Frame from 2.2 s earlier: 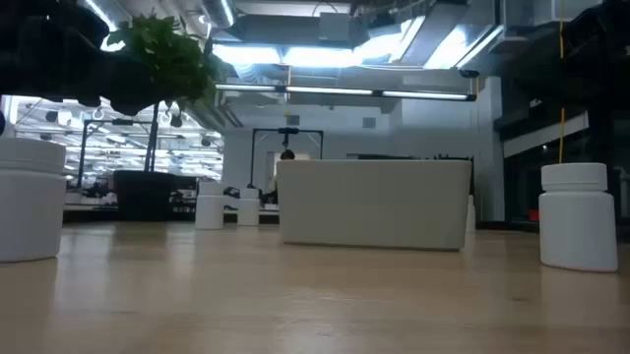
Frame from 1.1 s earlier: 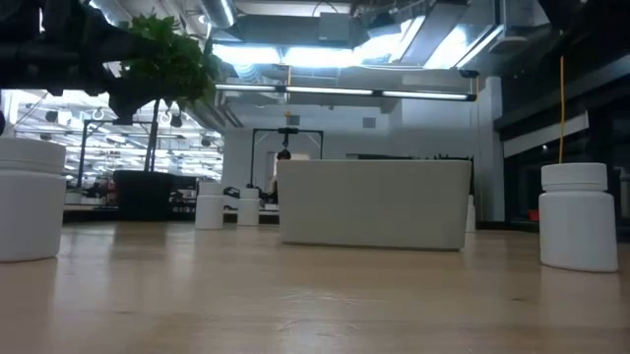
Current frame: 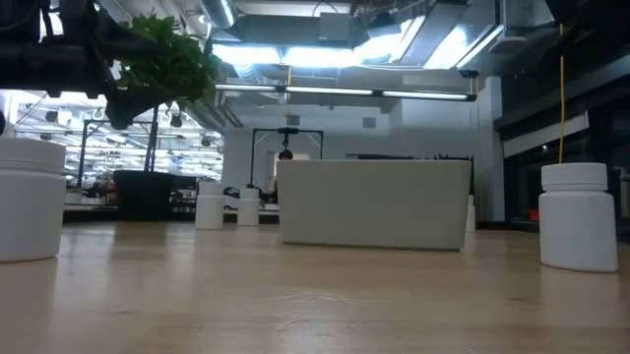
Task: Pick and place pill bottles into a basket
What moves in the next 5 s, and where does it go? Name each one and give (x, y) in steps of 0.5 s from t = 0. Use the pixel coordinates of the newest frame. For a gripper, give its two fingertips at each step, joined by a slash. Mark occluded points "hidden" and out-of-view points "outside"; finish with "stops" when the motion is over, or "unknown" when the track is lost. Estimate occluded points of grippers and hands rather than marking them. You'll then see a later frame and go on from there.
robot's left gripper: (179, 96)/(173, 56) (178, 92)/(176, 49) (179, 88)/(174, 43) (179, 87)/(173, 42) (179, 85)/(170, 38) (179, 93)/(171, 46) (179, 94)/(171, 47) (179, 95)/(171, 48) (179, 97)/(174, 52) stops
robot's right gripper: outside outside outside outside (467, 46)/(490, 56) (461, 96)/(483, 106) (447, 150)/(469, 156) (457, 188)/(480, 192) (453, 209)/(476, 211) (450, 209)/(473, 211) (454, 217)/(476, 218)

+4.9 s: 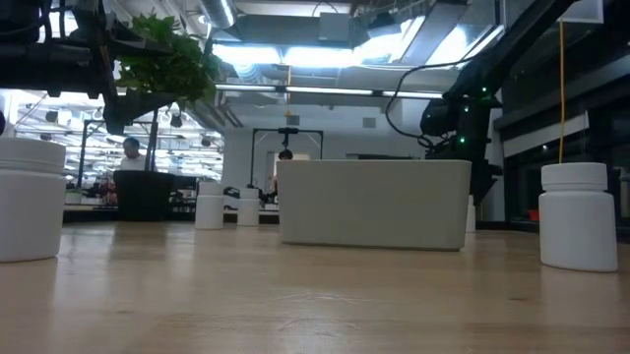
white pill bottle: (465, 213) (466, 213) (465, 213) (460, 213) hidden hidden (417, 19) (399, 42) (386, 68) (394, 103) (411, 136)
robot's left gripper: (178, 99)/(176, 56) (178, 100)/(176, 57) (178, 103)/(176, 61) (177, 108)/(177, 68) (177, 108)/(177, 70) (176, 113)/(177, 76) (177, 113)/(176, 73) (177, 113)/(176, 73) (177, 113)/(175, 72) stops
robot's right gripper: (453, 214)/(475, 215) (457, 218)/(477, 219) (462, 218)/(473, 218) (454, 217)/(464, 218) (446, 191)/(456, 195) (435, 105)/(442, 115) (416, 7)/(419, 25) (395, 17)/(401, 37) (379, 63)/(387, 78) (397, 105)/(405, 115) (408, 149)/(416, 156)

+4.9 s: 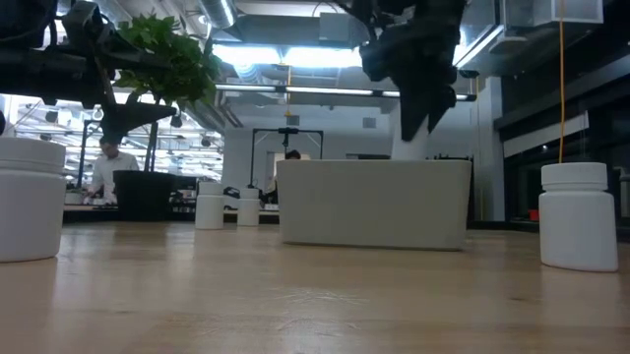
white rectangular basket: (373, 205) (374, 205) (375, 205) (384, 205) (387, 205) (390, 205) stops
robot's right gripper: (405, 143)/(413, 150) (412, 176)/(420, 180) (413, 193)/(422, 196) (416, 208)/(425, 210) (421, 215)/(430, 215) (409, 202)/(422, 204) (414, 199)/(427, 201) (412, 196)/(429, 201) (393, 127)/(415, 137) outside/(409, 21) outside

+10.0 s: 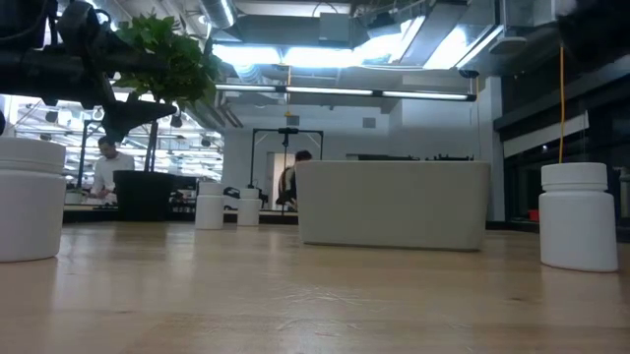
white pill bottle: hidden (459, 23) (377, 65) (360, 138) (353, 165) hidden hidden hidden hidden hidden hidden
robot's left gripper: (177, 111)/(170, 70) (177, 111)/(170, 71) (177, 112)/(169, 72) (175, 108)/(159, 68) (175, 107)/(156, 66) (175, 107)/(156, 66) (175, 107)/(156, 67) (175, 108)/(156, 68) stops
robot's right gripper: outside (455, 5)/(459, 29) (369, 65)/(375, 78) (360, 141)/(366, 147) (354, 170)/(361, 173) (342, 180)/(350, 183) (338, 197)/(347, 199) (336, 197)/(349, 199) (325, 176)/(341, 184) (347, 133)/(364, 139) outside/(407, 4)

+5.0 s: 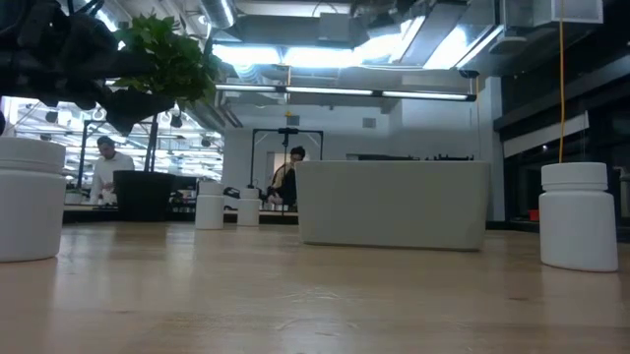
white pill bottle: (578, 217) (578, 217) (578, 217) (578, 217) (578, 217) (578, 217) (585, 215) (564, 153) (491, 61) (443, 78) (448, 129)
robot's right gripper: outside/(407, 4) outside (543, 66)/(552, 86) (522, 108)/(564, 127) (537, 147)/(580, 155) (560, 211)/(599, 202) (574, 227)/(598, 218) (588, 147)/(606, 148) (458, 39)/(474, 48) (425, 84)/(438, 89) (449, 150)/(460, 152)

